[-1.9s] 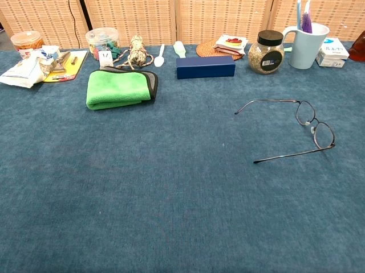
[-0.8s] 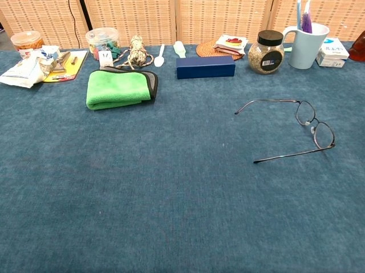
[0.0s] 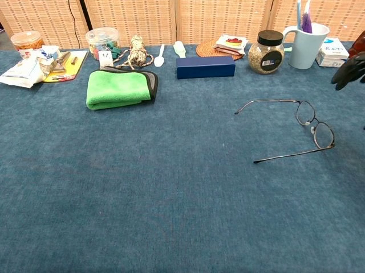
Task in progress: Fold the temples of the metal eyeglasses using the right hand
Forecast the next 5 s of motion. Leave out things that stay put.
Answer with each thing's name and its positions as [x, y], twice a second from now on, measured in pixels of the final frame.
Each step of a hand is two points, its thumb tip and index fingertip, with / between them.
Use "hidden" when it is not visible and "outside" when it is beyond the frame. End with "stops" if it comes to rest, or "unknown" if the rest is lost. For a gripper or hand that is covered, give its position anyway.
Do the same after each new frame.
metal eyeglasses: [294, 130] [294, 130] [294, 130] [294, 130] [282, 138] [270, 150] [270, 150] [270, 150] [270, 150] [269, 152] [264, 147]
right robot hand: [364, 129]/[336, 89] [342, 134]/[317, 104] [344, 130]/[318, 103] [343, 127]/[318, 106] [324, 136]/[295, 115] [307, 138]/[265, 101] [334, 143]/[293, 100] [337, 162]/[298, 115] [326, 169]/[290, 125] [314, 171]/[283, 134] [302, 167]/[280, 140]

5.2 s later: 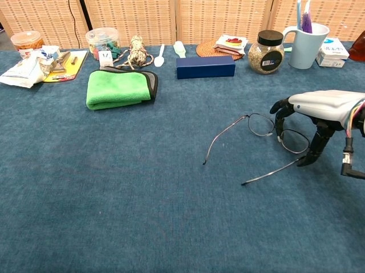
metal eyeglasses: [262, 144] [267, 135] [273, 137] [274, 139] [274, 140] [274, 140] [276, 140] [281, 136] [279, 130] stops
right robot hand: [298, 165]/[279, 141] [293, 156]/[286, 135] [301, 141]/[289, 118] [285, 136]/[264, 106] [251, 140]/[225, 99] [229, 149]/[202, 104] [232, 151]/[209, 109] [268, 148]/[247, 111] [302, 140]/[285, 113] [317, 130]/[299, 92] [347, 116]/[327, 67]

